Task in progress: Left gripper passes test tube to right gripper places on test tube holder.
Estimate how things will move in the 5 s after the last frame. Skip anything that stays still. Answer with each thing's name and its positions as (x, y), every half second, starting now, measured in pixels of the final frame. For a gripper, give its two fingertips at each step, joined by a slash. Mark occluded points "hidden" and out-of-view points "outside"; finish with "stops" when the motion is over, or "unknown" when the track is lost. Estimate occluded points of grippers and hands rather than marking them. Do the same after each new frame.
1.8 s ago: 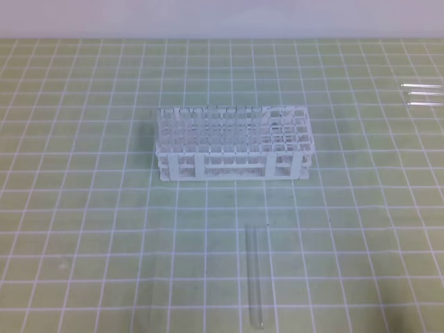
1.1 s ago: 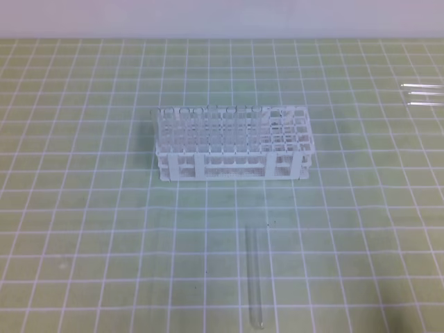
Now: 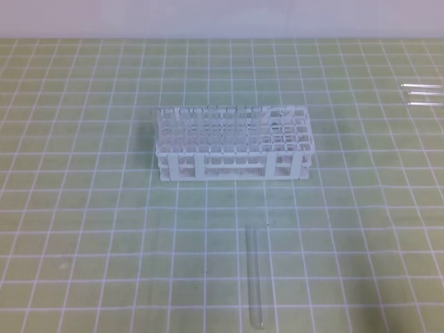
left gripper: outside outside outside (97, 240)/(96, 230) (180, 260)/(182, 255) (262, 280)/(269, 281) (260, 268)/(295, 275) (249, 275)/(284, 280) (239, 282)/(274, 289) (238, 284)/(273, 292) (240, 285)/(275, 293)

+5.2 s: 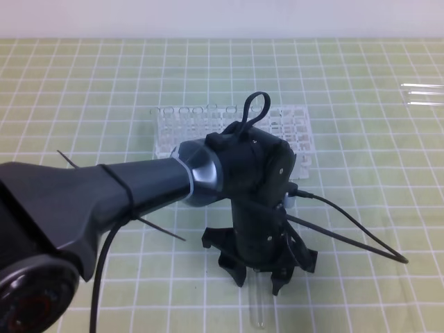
clear glass test tube: (255, 275) (267, 274) (264, 271) (260, 269) (261, 243) (265, 201) (264, 160) (217, 170) (179, 198) (175, 194) (170, 190)
left gripper: (241, 286)/(275, 295) (246, 283)/(279, 293) (246, 283)/(270, 291) (246, 284)/(262, 290) (247, 261)/(259, 265) (249, 224)/(260, 225) (248, 191)/(257, 192) (217, 195)/(208, 185) (190, 220)/(175, 209) (185, 215)/(170, 205) (181, 210)/(166, 200)
right gripper: outside outside outside outside outside outside outside outside (393, 189)/(398, 178) (347, 166)/(353, 156) (301, 143)/(308, 134)

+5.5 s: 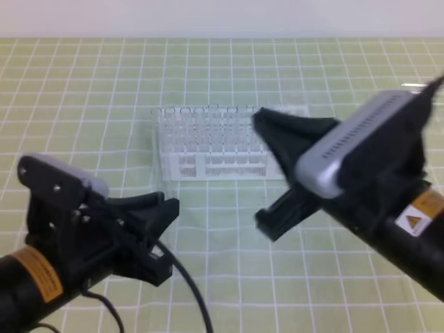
clear glass test tube: (166, 186) (168, 180) (171, 171) (172, 163) (173, 160) (173, 158) (173, 155) (174, 151) (174, 150) (175, 147) (199, 134)
left gripper: (176, 205)/(161, 196) (181, 199)/(166, 190) (186, 189)/(171, 181) (190, 181)/(173, 171) (190, 178)/(173, 167) (190, 176)/(173, 165) (190, 174)/(173, 163) (190, 172)/(173, 160) (190, 171)/(173, 159) (195, 183)/(168, 155) (183, 179)/(158, 158)
right gripper: (255, 119)/(263, 112) (239, 119)/(258, 106) (204, 131)/(239, 105) (174, 138)/(216, 106) (151, 135)/(194, 104) (135, 128)/(178, 100) (131, 120)/(170, 96) (145, 107)/(162, 97) (144, 105)/(162, 95) (145, 101)/(162, 92) (170, 86)/(187, 79)

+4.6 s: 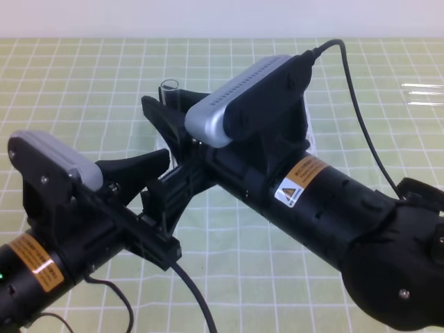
clear glass test tube: (175, 146) (203, 131) (210, 130) (207, 137) (206, 139) (213, 134) (259, 104) (294, 85) (298, 82) (294, 83) (277, 100)
left gripper: (196, 186)/(166, 154) (175, 176)/(154, 159) (108, 206)/(98, 198) (19, 267)/(16, 261) (55, 301)/(45, 290) (69, 308)/(56, 295) stops
right gripper: (145, 101)/(162, 92) (174, 83)/(191, 75) (180, 81)/(197, 73) (177, 90)/(194, 81) (176, 92)/(193, 83) (183, 87)/(202, 79) (236, 56)/(255, 50) (276, 37)/(294, 32) (283, 34)/(300, 30) (281, 36)/(298, 33) (265, 57)/(282, 54)

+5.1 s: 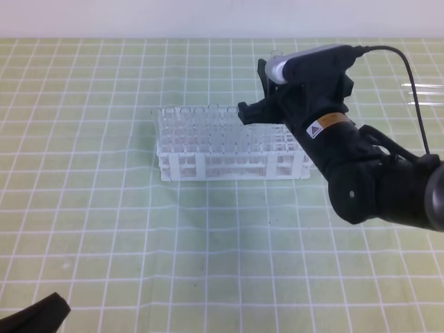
clear glass test tube: (273, 104) (273, 105) (273, 107) (271, 108) (268, 111) (267, 118) (267, 121) (266, 121) (265, 122) (264, 122) (261, 137)
right gripper: (261, 62)/(278, 60) (262, 64)/(278, 61) (262, 66)/(278, 63) (259, 66)/(276, 64) (256, 71)/(273, 69) (257, 79)/(273, 77) (257, 82)/(273, 80) (256, 82)/(272, 80) (255, 83)/(271, 80) (253, 83)/(270, 80) (250, 79)/(271, 73)

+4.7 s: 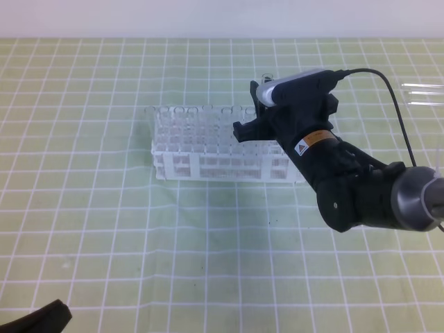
clear glass test tube: (264, 123) (259, 146) stops
right gripper: (253, 83)/(271, 80) (248, 76)/(272, 69) (249, 77)/(273, 69) (272, 49)/(294, 40) (342, 60)/(352, 52) (391, 136)/(402, 127) (428, 139)/(437, 127) outside outside outside outside

